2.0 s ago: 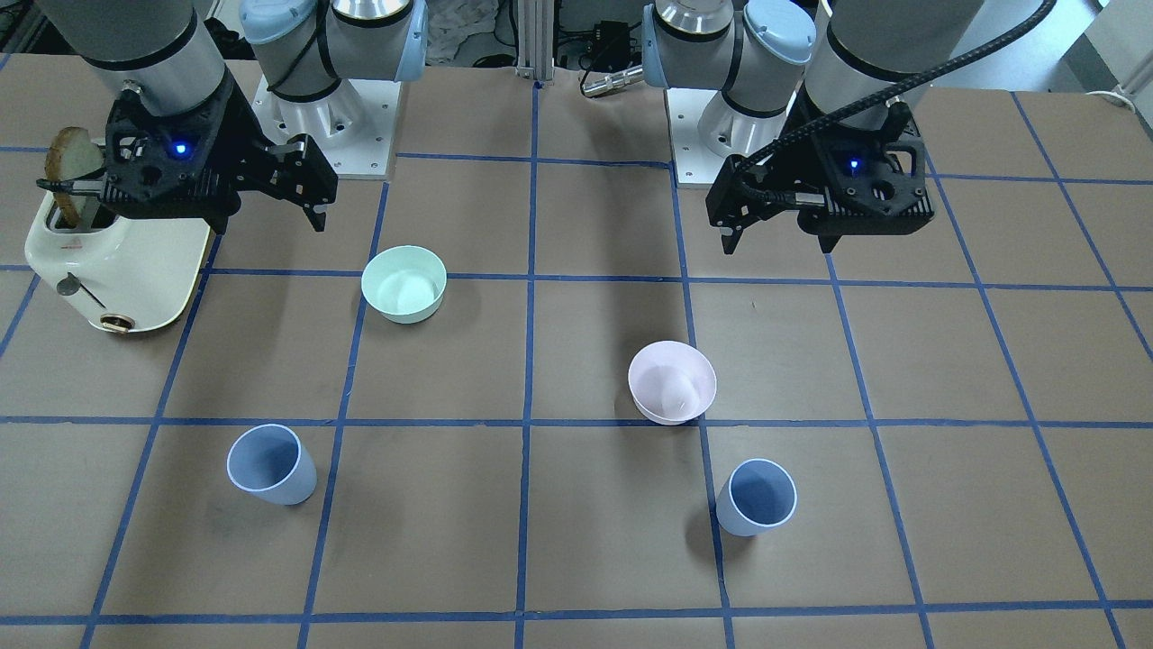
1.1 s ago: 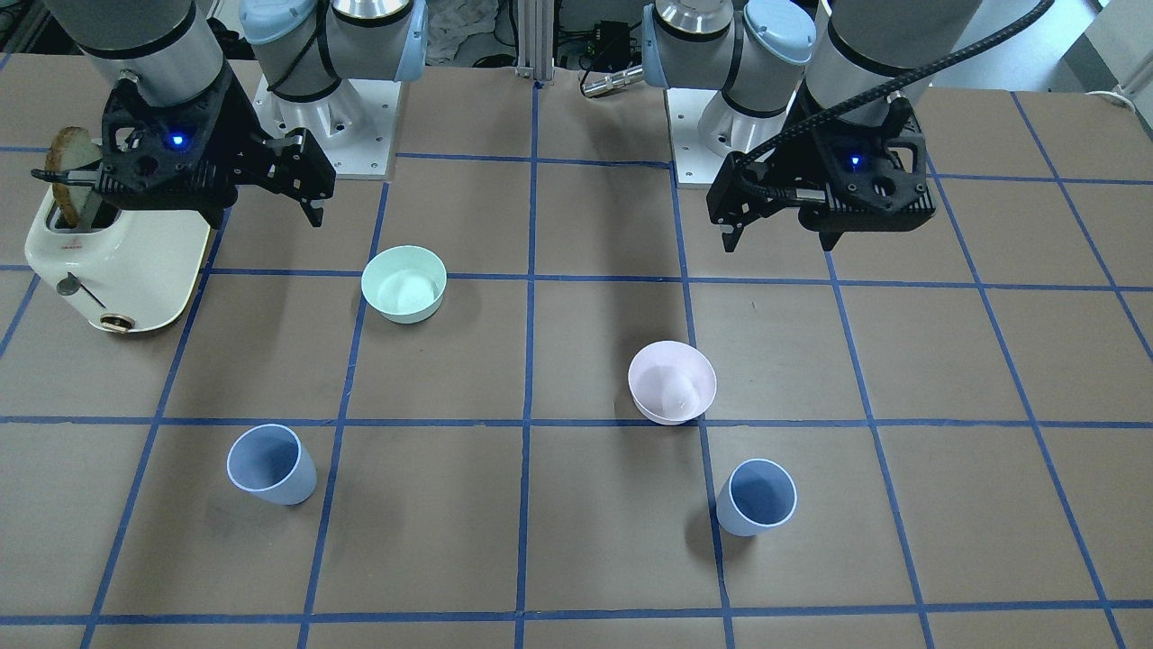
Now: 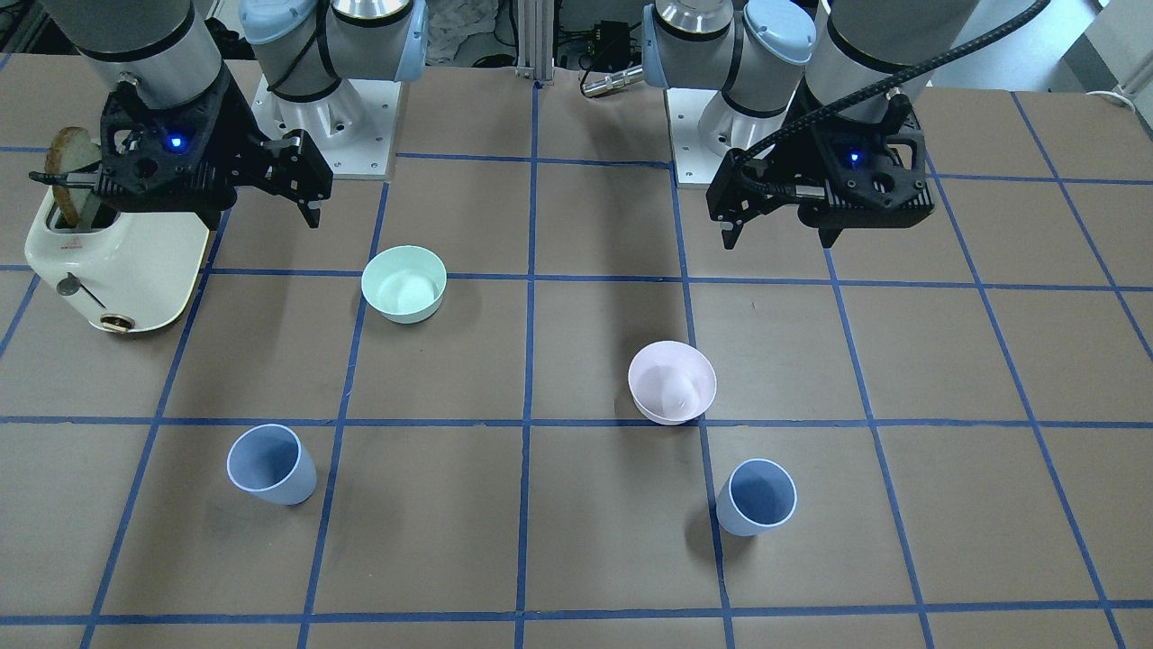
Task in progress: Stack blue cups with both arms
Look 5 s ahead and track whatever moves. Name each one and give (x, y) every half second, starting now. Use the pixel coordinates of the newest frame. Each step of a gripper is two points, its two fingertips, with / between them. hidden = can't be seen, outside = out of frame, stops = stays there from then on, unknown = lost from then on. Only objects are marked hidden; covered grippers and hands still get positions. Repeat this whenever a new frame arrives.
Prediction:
blue cup: (757, 498) (757, 498) (757, 498) (757, 498) (757, 498) (757, 498) (729, 489) (699, 480) (669, 471) (618, 463) (561, 456)
robot's left gripper: (813, 247)/(726, 247) (813, 246)/(725, 247) (808, 278)/(721, 277) (797, 427)/(712, 426) (773, 499)/(695, 497) (756, 496)/(686, 495) (728, 500)/(709, 500) (722, 498)/(719, 498) (656, 475)/(653, 475) (543, 427)/(540, 427) (504, 439)/(502, 439)
robot's right gripper: (314, 224)/(223, 226) (312, 226)/(221, 228) (273, 269)/(182, 274) (207, 376)/(116, 386) (236, 446)/(154, 461) (254, 455)/(178, 472) (267, 451)/(196, 467) (271, 454)/(205, 468) (258, 455)/(230, 461) (238, 451)/(235, 452) (221, 452)/(217, 453)

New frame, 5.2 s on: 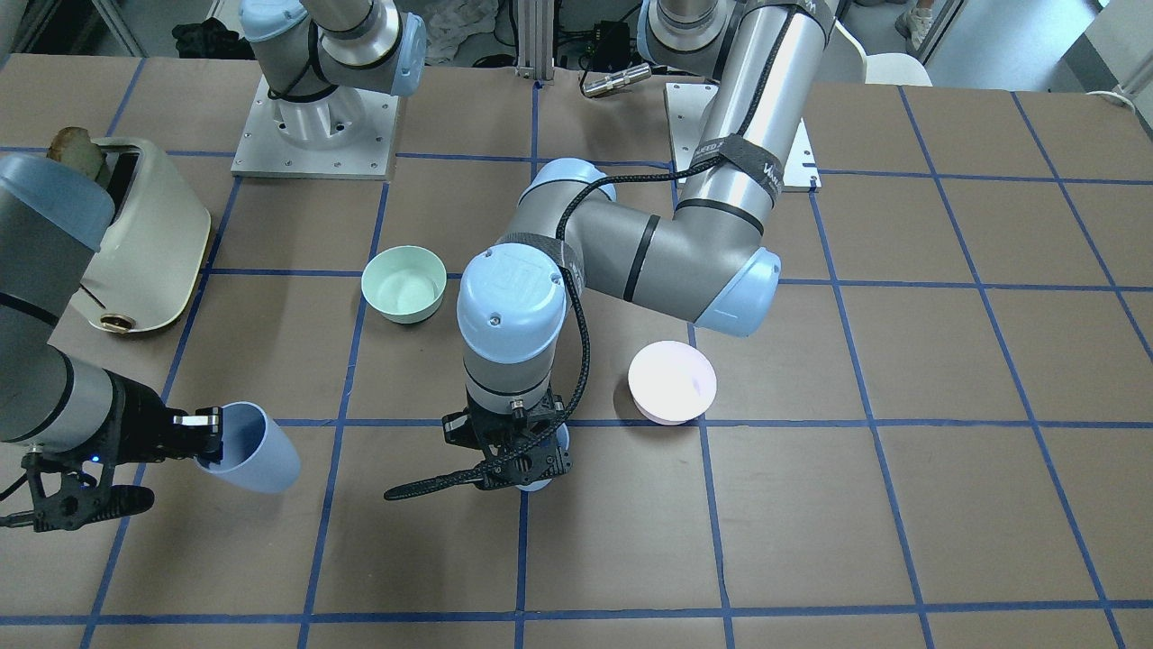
blue cup: (250, 447) (255, 439) (325, 415) (434, 381) (487, 379) (504, 398) (519, 417) (519, 420) (527, 432) stops
robot's left gripper: (501, 446)/(498, 447) (508, 438)/(484, 443) (593, 360)/(517, 370) (697, 233)/(611, 240) (749, 244)/(665, 250) (792, 271)/(704, 270) stops
robot's right gripper: (220, 451)/(216, 452) (224, 445)/(220, 446) (265, 428)/(261, 429) (404, 376)/(400, 376) (473, 379)/(469, 379) (480, 409)/(476, 409) (484, 410)/(480, 410) (485, 413)/(481, 413) (504, 417)/(462, 418) (498, 407)/(417, 410) (361, 360)/(273, 375)

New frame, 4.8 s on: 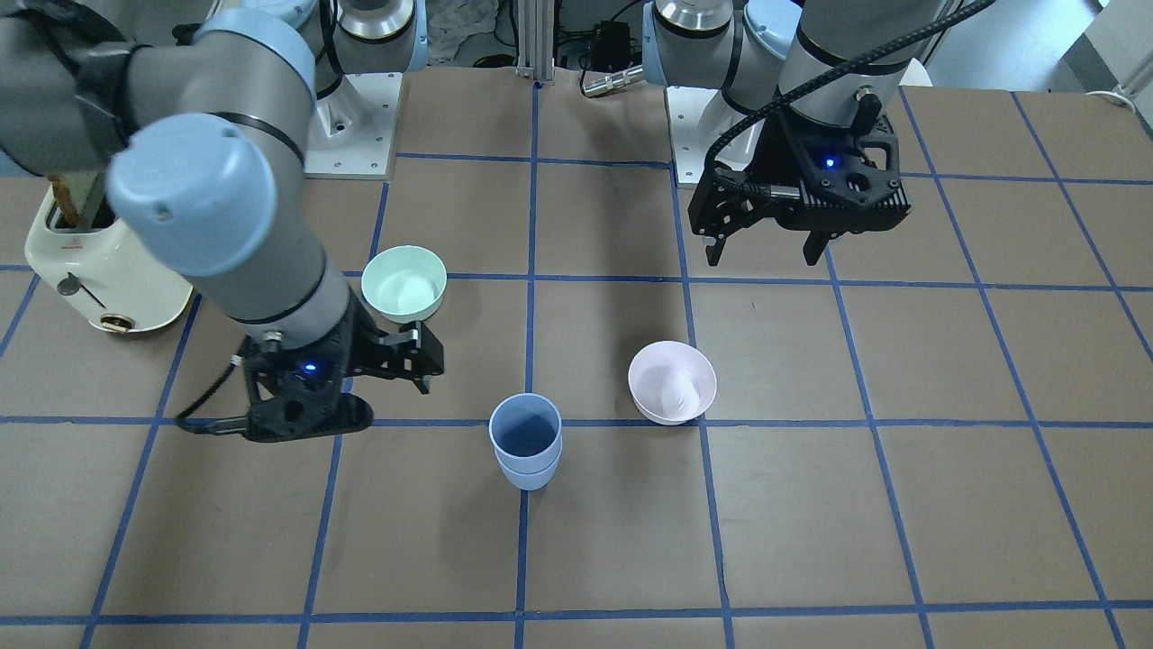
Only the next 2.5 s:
robot's right gripper: (422, 385)/(337, 397) (313, 297)/(223, 307) (308, 250)/(219, 254) (297, 229)/(205, 231) (308, 219)/(215, 224) (311, 219)/(218, 224)

